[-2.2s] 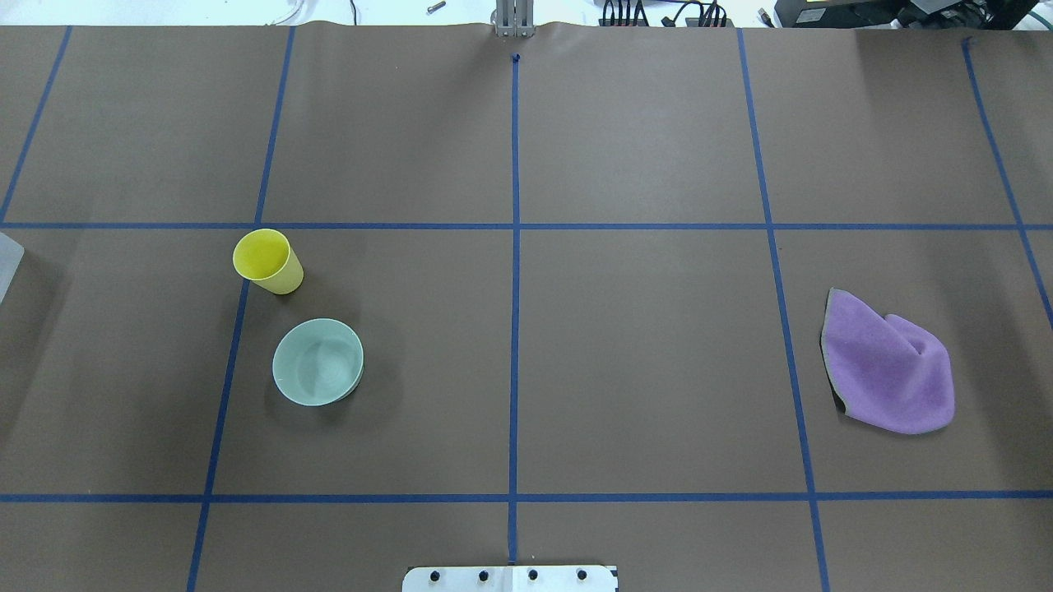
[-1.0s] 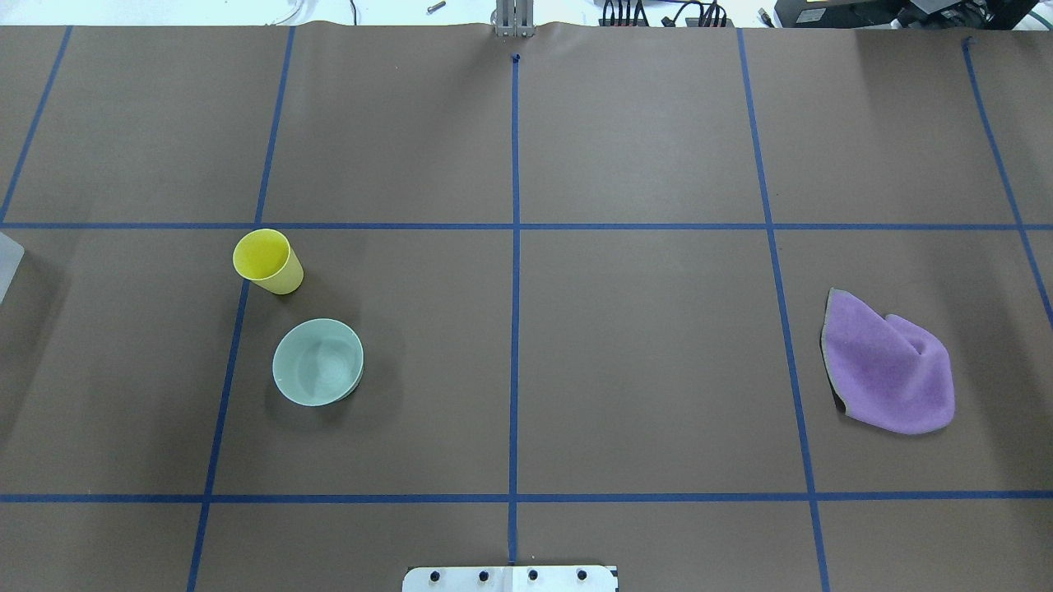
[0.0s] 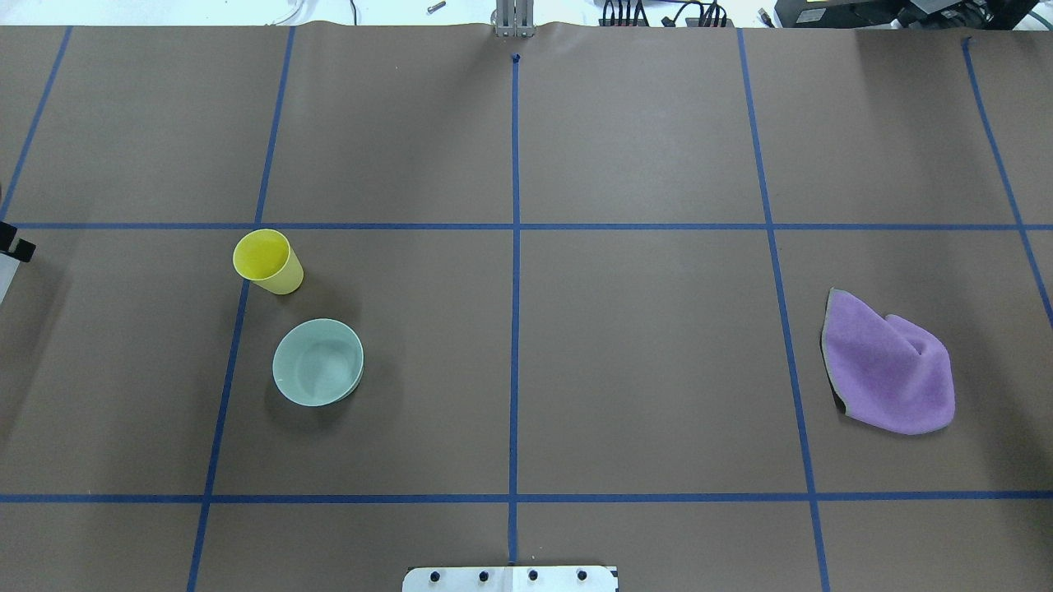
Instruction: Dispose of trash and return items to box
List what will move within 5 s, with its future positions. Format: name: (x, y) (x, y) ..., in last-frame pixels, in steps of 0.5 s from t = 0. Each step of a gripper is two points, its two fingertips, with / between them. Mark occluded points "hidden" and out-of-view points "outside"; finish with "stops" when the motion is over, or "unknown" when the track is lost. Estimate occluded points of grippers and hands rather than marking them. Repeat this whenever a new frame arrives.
robot's left gripper: outside/(21, 249) outside/(57, 255) (27, 255)/(92, 261) (90, 281)/(155, 286) (183, 337)/(249, 342) (225, 350)/(283, 355) (244, 351)/(297, 355) stops
robot's right gripper: outside (982, 292)/(1050, 300) (916, 330)/(982, 338) (876, 344)/(938, 352) (884, 340)/(904, 343) (1005, 297)/(1005, 297) outside (968, 292)/(1011, 297) (878, 318)/(943, 326) (862, 338)/(918, 345) (867, 349)/(901, 353)

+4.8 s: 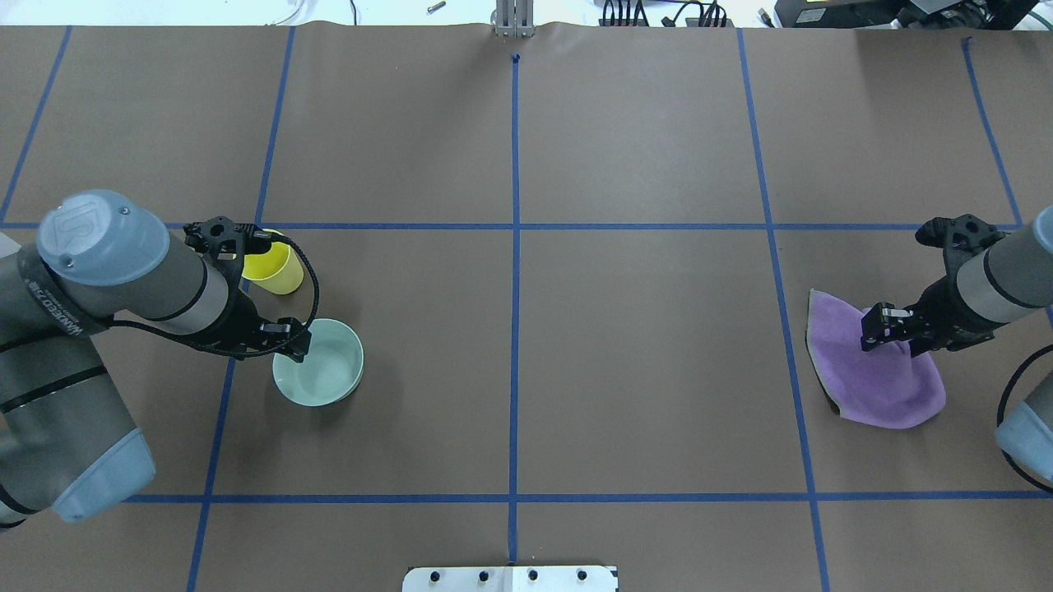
pale green bowl: (318, 362) (318, 362) (318, 362) (318, 362) (300, 334) (275, 292) (140, 217) (0, 174) hidden hidden hidden
purple cloth: (874, 362) (878, 363) (905, 346) hidden hidden hidden hidden hidden hidden hidden hidden
robot's left gripper: (241, 349)/(295, 353) (240, 351)/(294, 354) (245, 359)/(298, 359) (251, 366)/(294, 366) (281, 374)/(284, 374) (249, 314)/(250, 314) (105, 221)/(107, 221) outside outside outside outside
robot's right gripper: (863, 347)/(908, 352) (887, 351)/(891, 351) (976, 306)/(979, 306) outside outside outside outside outside outside outside outside

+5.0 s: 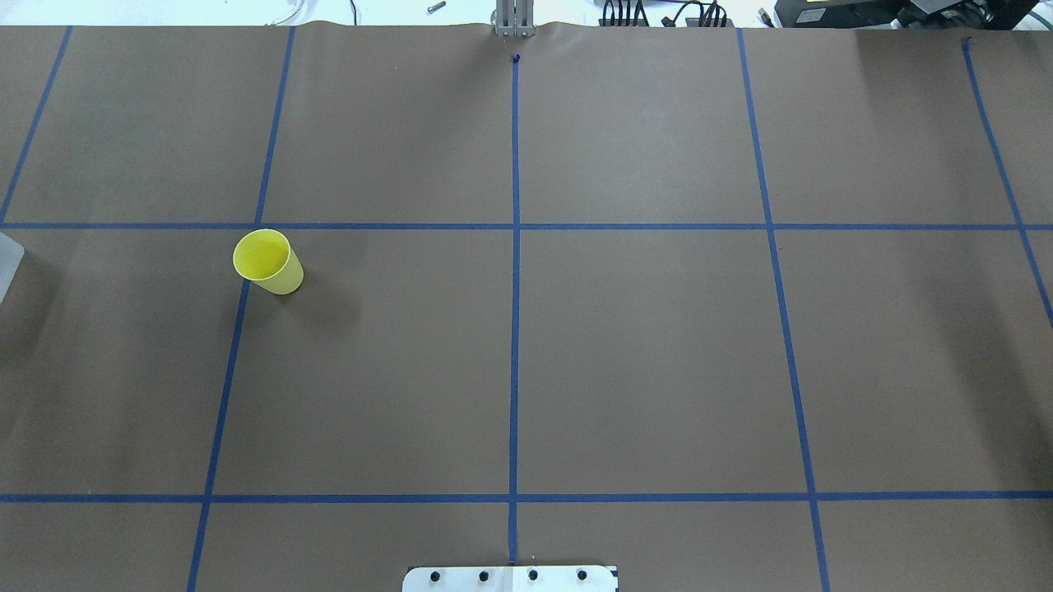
yellow cup: (268, 261) (268, 261) (268, 261) (268, 261) (268, 261) (268, 261) (260, 254) (212, 210) hidden hidden hidden
robot's left gripper: outside outside (91, 220)/(157, 217) (165, 243)/(231, 240) (185, 243)/(247, 240) (202, 259)/(260, 254) (227, 266)/(251, 264) (208, 228)/(210, 227) outside outside outside

